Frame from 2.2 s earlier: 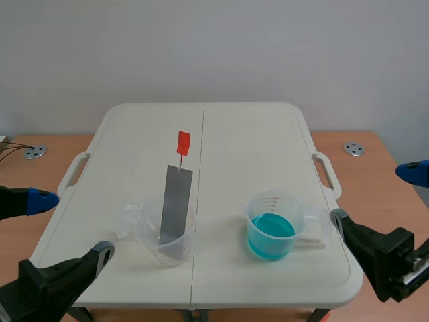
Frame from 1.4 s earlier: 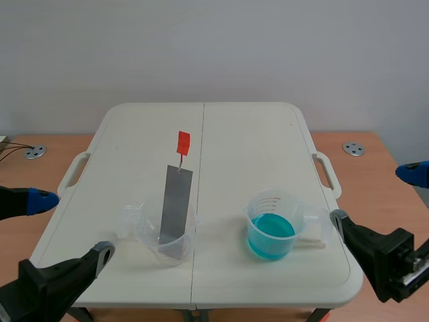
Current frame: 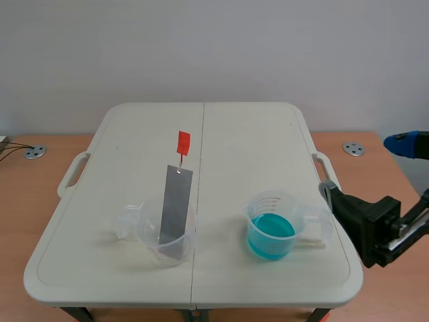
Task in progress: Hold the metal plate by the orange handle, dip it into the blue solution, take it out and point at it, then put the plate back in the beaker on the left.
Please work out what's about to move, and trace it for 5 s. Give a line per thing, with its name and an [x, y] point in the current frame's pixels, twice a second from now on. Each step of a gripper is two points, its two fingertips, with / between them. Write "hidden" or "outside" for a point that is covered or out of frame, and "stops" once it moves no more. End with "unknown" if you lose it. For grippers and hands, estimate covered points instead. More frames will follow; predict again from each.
metal plate with orange handle: [176, 203] [176, 203] [176, 203] [176, 203] [176, 203] [176, 203] [176, 203] [175, 203] [170, 201] [164, 197] [158, 194]
robot's right gripper: [329, 184]/[390, 145] [269, 170]/[324, 132] [222, 163]/[275, 133] [191, 160]/[241, 137] [172, 157]/[220, 140] [148, 146]/[197, 131] [139, 153]/[187, 141] [143, 155]/[180, 146] [149, 154]/[164, 149] [155, 150]/[156, 150] [143, 149]/[144, 148]

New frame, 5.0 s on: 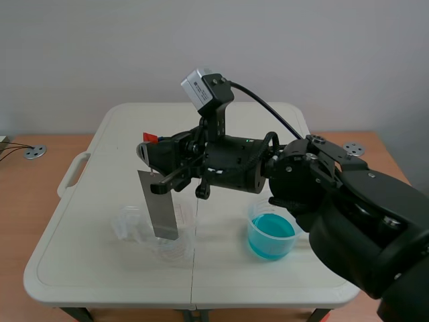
metal plate with orange handle: [158, 194] [147, 178] [147, 157] [171, 120] [237, 111] [283, 118] [290, 121] [288, 122] stops
robot's left gripper: outside outside outside outside outside outside [42, 189]/[42, 189] [148, 172]/[148, 172] [204, 197]/[204, 197] [219, 173]/[219, 173] [219, 172]/[219, 172]
robot's right gripper: [143, 149]/[144, 148] [124, 127]/[125, 127] [114, 102]/[115, 101] [150, 43]/[151, 42] [230, 40]/[231, 39] [288, 49]/[289, 48] [289, 52]/[290, 52] stops

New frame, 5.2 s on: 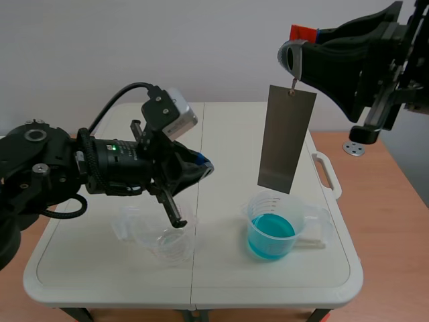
metal plate with orange handle: [287, 123] [287, 134] [288, 145] [287, 158] [282, 179] [276, 203] [277, 209] [278, 208] [278, 207] [278, 206] [279, 202]
robot's left gripper: [208, 167]/[208, 167] [88, 185]/[88, 185] outside outside outside outside outside outside stops
robot's right gripper: [289, 53]/[290, 52] [289, 53]/[290, 53] [295, 72]/[295, 71] [290, 100]/[290, 100] [284, 128]/[285, 127] [276, 158]/[277, 158] [276, 167]/[277, 166] [277, 166]/[277, 165] [277, 162]/[277, 162] stops

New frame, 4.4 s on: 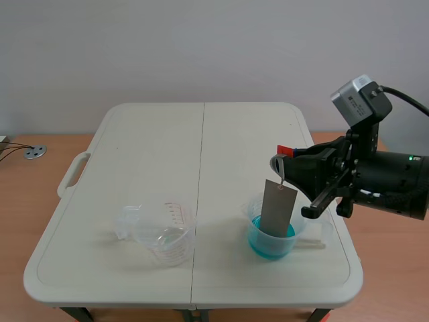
metal plate with orange handle: [278, 206] [278, 206] [285, 184] [292, 162] [296, 142] [295, 131] stops
robot's left gripper: outside outside outside outside outside outside [90, 193]/[90, 193] [184, 193]/[184, 193] [239, 203]/[239, 203] [238, 188]/[238, 188] [233, 190]/[233, 190]
robot's right gripper: [277, 162]/[277, 162] [277, 162]/[277, 162] [276, 163]/[276, 162] [289, 124]/[289, 123] [295, 79]/[296, 78] [296, 62]/[296, 61] stops

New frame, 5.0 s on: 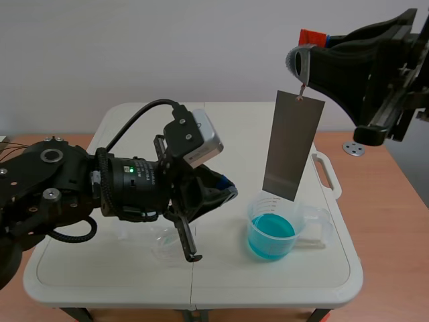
metal plate with orange handle: [294, 129] [296, 123] [247, 101] [195, 85] [133, 89] [131, 133] [137, 154] [142, 174] [150, 189] [151, 209] [156, 213]
robot's left gripper: [233, 190]/[233, 190] [116, 193]/[116, 193] [3, 310]/[3, 310] outside outside outside outside outside outside stops
robot's right gripper: [297, 59]/[297, 58] [297, 50]/[298, 50] [255, 26]/[255, 25] outside outside [94, 62]/[94, 62] [109, 92]/[110, 91] [122, 113]/[123, 112] [127, 140]/[128, 140] [128, 163]/[129, 163] [133, 170]/[135, 169]

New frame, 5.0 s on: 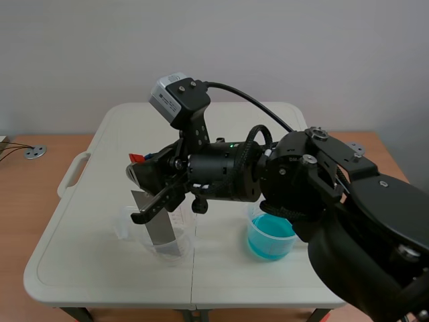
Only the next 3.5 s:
metal plate with orange handle: [156, 213] [158, 213] [167, 206] [174, 203] stops
robot's left gripper: outside outside outside outside outside outside/[22, 261] outside/[48, 169] outside/[65, 150]
robot's right gripper: [133, 170]/[135, 169] [132, 174]/[139, 169] [119, 179]/[166, 153] [132, 168]/[184, 142] [190, 159]/[245, 120] [256, 200]/[316, 147] [270, 251]/[334, 189] [271, 241]/[335, 180]

